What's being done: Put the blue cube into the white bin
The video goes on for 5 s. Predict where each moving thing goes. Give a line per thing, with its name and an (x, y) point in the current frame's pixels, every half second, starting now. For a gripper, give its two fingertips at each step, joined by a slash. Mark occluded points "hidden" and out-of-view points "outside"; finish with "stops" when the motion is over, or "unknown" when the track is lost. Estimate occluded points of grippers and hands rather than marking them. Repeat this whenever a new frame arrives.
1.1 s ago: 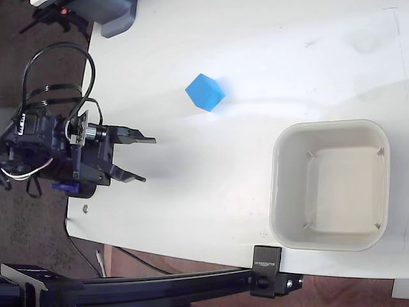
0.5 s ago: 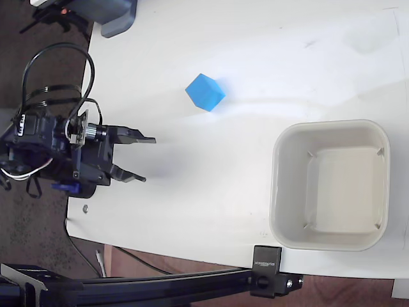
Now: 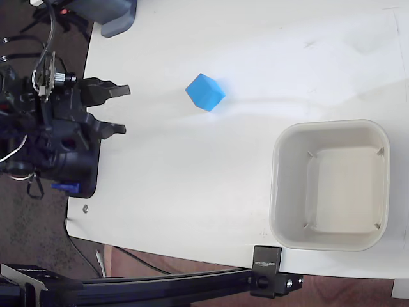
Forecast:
blue cube: (205, 92) (205, 92) (205, 92) (205, 92) (205, 92) (204, 91) (203, 91) (206, 97) (240, 123) (324, 192) (351, 204)
black robot gripper: (130, 90)/(125, 129) (158, 70)/(164, 99) (184, 76)/(196, 103) (192, 76)/(205, 103) (196, 76)/(209, 101) (200, 76)/(213, 100) (204, 77)/(217, 100) (210, 81)/(221, 106) (248, 101)/(253, 142) (323, 163)/(324, 212) (252, 142)/(245, 197)

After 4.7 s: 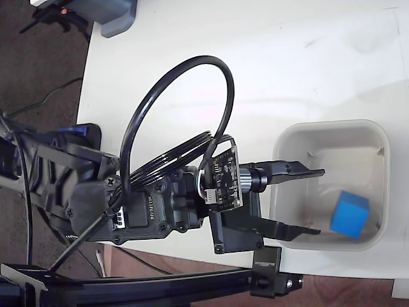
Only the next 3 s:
blue cube: (350, 214) (352, 196) stops
black robot gripper: (325, 172)/(321, 232) (204, 122)/(194, 174) (158, 128)/(152, 168) (157, 130)/(150, 170) (155, 132)/(148, 172) (155, 139)/(146, 178) (155, 139)/(146, 178)

